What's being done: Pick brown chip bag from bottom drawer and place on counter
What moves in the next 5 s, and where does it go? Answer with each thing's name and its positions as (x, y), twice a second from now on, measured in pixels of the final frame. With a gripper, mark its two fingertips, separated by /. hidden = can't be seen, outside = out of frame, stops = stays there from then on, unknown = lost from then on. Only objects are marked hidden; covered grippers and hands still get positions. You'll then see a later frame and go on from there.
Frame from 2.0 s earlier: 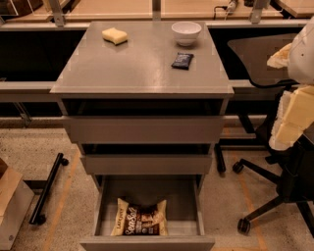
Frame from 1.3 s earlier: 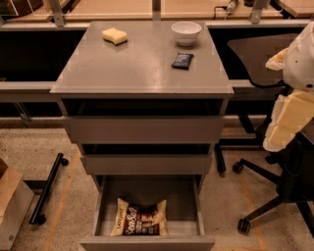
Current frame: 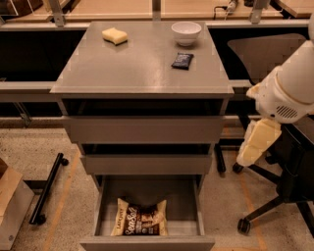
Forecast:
robot gripper with pale yellow fingers: (244, 164)/(240, 158) (217, 183)/(215, 179) (200, 193)/(198, 188) (189, 196)/(186, 192) (178, 199)/(176, 194) (167, 201)/(165, 197) (164, 200)/(162, 197) (165, 203)/(163, 199) (161, 206)/(159, 203) (156, 209)/(155, 205) (155, 208)/(153, 204)

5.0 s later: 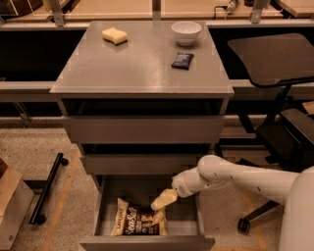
brown chip bag: (141, 219) (141, 219) (141, 219) (141, 219) (142, 217) (142, 216) (142, 216) (137, 221) (138, 218) (140, 213) (139, 207)
robot gripper with pale yellow fingers: (155, 208)/(153, 204) (148, 210)/(147, 207) (145, 214)/(144, 210) (144, 216)/(143, 213) (147, 220)/(147, 216) (147, 222)/(147, 218) (149, 223)/(149, 220) (150, 224)/(151, 222) (150, 219)/(151, 217) (149, 211)/(149, 208) (148, 201)/(148, 198)

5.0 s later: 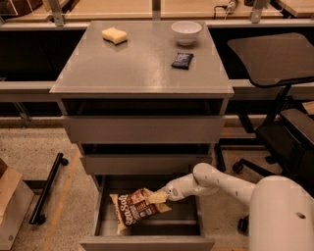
brown chip bag: (139, 207) (141, 204) (145, 196) (148, 181) (148, 172) (147, 166) (143, 151) (141, 119) (140, 93) (139, 92) (134, 80)
robot gripper with pale yellow fingers: (148, 201)/(148, 198) (152, 196)/(151, 192) (156, 186)/(155, 182) (159, 169)/(157, 165) (158, 160)/(156, 155) (156, 153)/(154, 149) (155, 138)/(153, 133) (155, 101)/(151, 94) (156, 73)/(153, 65) (155, 71)/(152, 63) (150, 57)/(146, 49)

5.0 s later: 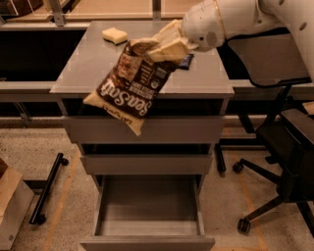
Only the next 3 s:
brown chip bag: (134, 80) (136, 48) (141, 23) (145, 23) (151, 33) (157, 48) (164, 63)
robot gripper with pale yellow fingers: (150, 57)/(146, 49) (147, 25)/(144, 17) (150, 1)/(147, 0) (154, 1)/(151, 0) (153, 7)/(150, 5) (150, 16)/(146, 13) (147, 26)/(142, 21)

